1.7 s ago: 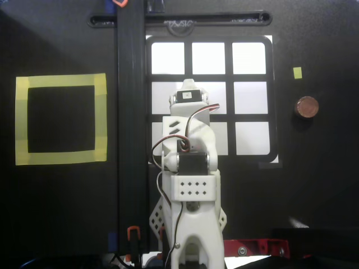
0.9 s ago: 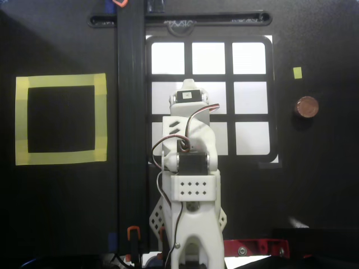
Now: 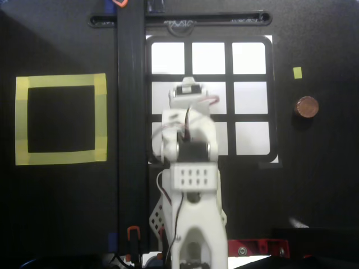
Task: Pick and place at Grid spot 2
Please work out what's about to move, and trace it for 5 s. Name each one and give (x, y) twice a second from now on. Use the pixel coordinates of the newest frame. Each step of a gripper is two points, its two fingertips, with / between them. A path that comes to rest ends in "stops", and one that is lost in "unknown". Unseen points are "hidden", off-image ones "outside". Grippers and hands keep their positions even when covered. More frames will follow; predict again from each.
white robot gripper: (187, 81)/(190, 86) (195, 50)/(200, 56) (205, 37)/(213, 43) (253, 56)/(263, 65) (281, 78)/(298, 91) (281, 93)/(306, 109) (285, 100)/(309, 116) (293, 101)/(309, 116) (295, 99)/(307, 113) (279, 86)/(292, 99) (219, 49)/(236, 54)

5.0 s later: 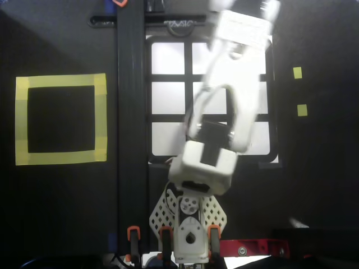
white robot gripper: (219, 49)/(236, 54) (212, 51)/(229, 55) (205, 53)/(223, 56) (201, 55)/(219, 58) (200, 59)/(220, 62) (197, 57)/(221, 59) (191, 44)/(215, 44) (193, 40)/(214, 41) (196, 31)/(203, 35) (189, 55)/(191, 59) (190, 70)/(192, 74)

